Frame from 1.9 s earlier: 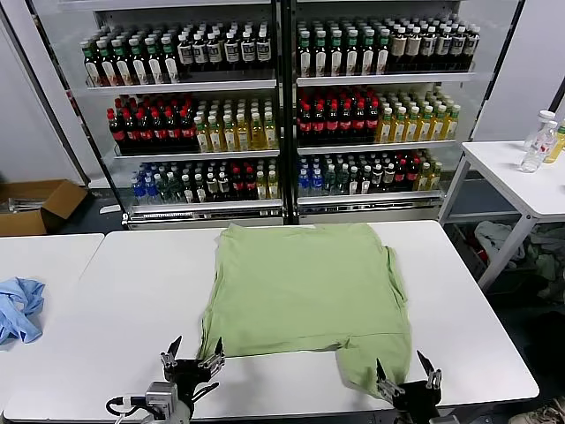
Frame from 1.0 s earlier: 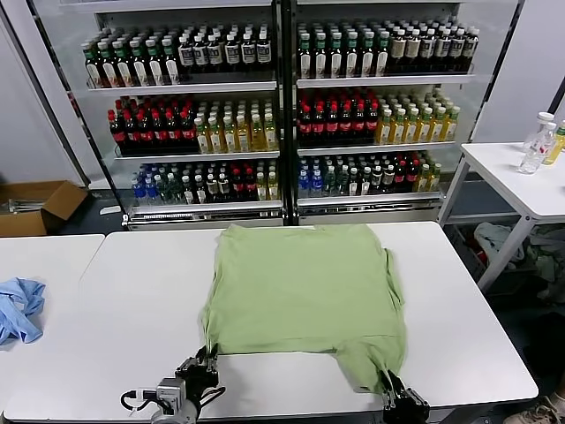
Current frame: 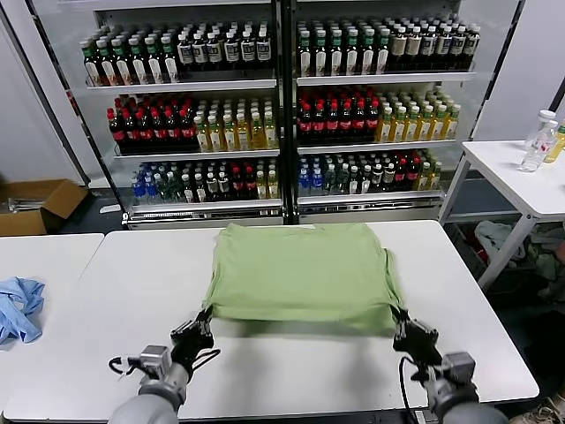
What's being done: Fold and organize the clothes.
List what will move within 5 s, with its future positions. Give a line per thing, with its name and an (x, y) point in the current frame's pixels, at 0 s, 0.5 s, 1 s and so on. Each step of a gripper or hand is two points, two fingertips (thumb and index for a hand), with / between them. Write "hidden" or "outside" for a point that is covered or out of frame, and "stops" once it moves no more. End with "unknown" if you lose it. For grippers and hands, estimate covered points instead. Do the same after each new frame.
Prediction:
light green shirt: (305, 278) (303, 270) (303, 270) (303, 269) (304, 275) (307, 299) (303, 318) stops
human hand: outside (542, 246)/(552, 237) (540, 256)/(547, 247) (536, 268)/(544, 258) (544, 272)/(551, 263) outside (532, 232)/(540, 223) (516, 232)/(524, 223) (512, 237)/(522, 229) (517, 242)/(527, 234) (525, 241)/(534, 232)
robot's left gripper: (211, 304)/(213, 304) (218, 286)/(220, 286) (202, 282)/(217, 283) (202, 294)/(221, 295) (214, 301)/(216, 302) (200, 345)/(202, 345) (174, 329)/(193, 331) (174, 284)/(208, 288) (187, 272)/(215, 276) (205, 277)/(215, 279) (212, 280)/(214, 280)
robot's right gripper: (391, 292)/(388, 292) (377, 275)/(371, 277) (393, 284)/(368, 292) (398, 299)/(379, 303) (396, 314)/(393, 315) (415, 354)/(406, 356) (419, 302)/(389, 309) (389, 260)/(359, 265) (372, 256)/(350, 259) (361, 261)/(355, 262) (366, 255)/(364, 255)

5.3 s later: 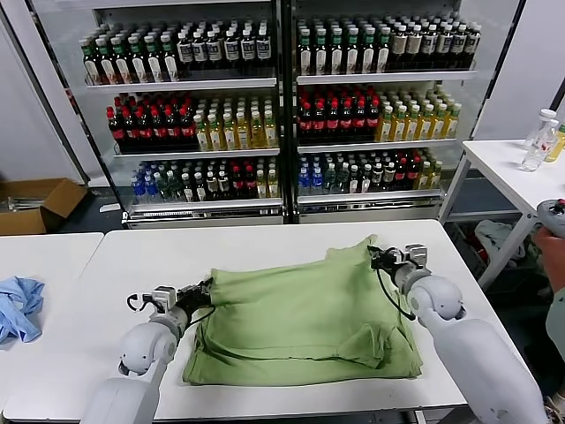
light green shirt: (303, 322) (302, 325) (300, 344) (299, 345) (298, 345) (277, 343) (214, 336) (232, 332) (243, 332) stops
human hand: (534, 238)/(542, 228) outside outside outside outside (531, 285)/(537, 271) (524, 258)/(530, 244) outside outside (530, 276)/(531, 265) (534, 292)/(536, 282)
robot's left gripper: (211, 277)/(212, 277) (201, 279)/(203, 279) (200, 319)/(202, 319) (190, 325)/(210, 327) (189, 342)/(209, 341) (185, 335)/(188, 335) (98, 306)/(101, 305) (191, 290)/(192, 289) (266, 294)/(273, 291) (251, 296)/(276, 290) (182, 315)/(214, 306)
robot's right gripper: (374, 247)/(372, 247) (383, 266)/(381, 267) (389, 310)/(385, 311) (398, 328)/(375, 333) (404, 332)/(370, 340) (407, 323)/(372, 331) (403, 317)/(369, 325) (407, 314)/(373, 322) stops

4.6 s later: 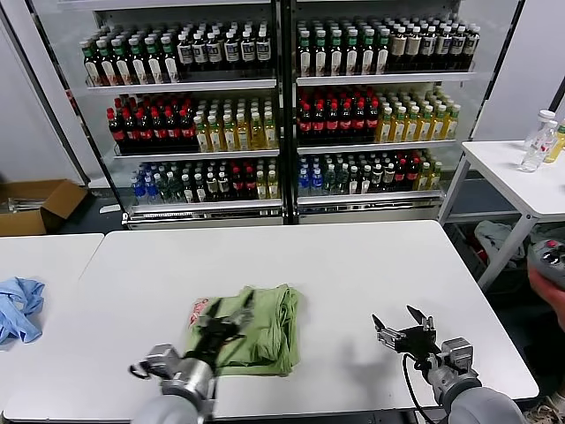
light green shirt: (243, 333) (245, 333) (247, 333) (250, 333) (205, 322) (173, 307) (170, 300) (210, 304) (234, 306) (234, 305) (257, 296)
human hand: (530, 276)/(531, 265) (535, 296)/(538, 286) (536, 297)/(543, 289) (537, 299)/(547, 291) (507, 247)/(516, 238) outside outside outside outside outside outside
robot's left gripper: (229, 297)/(258, 291) (181, 321)/(213, 313) (197, 326)/(219, 320) (210, 323)/(213, 322) (172, 299)/(174, 298) (90, 251)/(92, 250) (202, 282)/(204, 281) (272, 283)/(283, 284) (245, 285)/(276, 284) (194, 298)/(229, 293) (189, 304)/(225, 299)
robot's right gripper: (406, 311)/(372, 319) (407, 312)/(372, 320) (407, 315)/(372, 323) (407, 316)/(372, 325) (406, 310)/(371, 319) (402, 308)/(368, 316) (404, 304)/(369, 312) (398, 301)/(363, 309) (339, 302)/(307, 307) (287, 295)/(262, 297) (286, 281)/(279, 282)

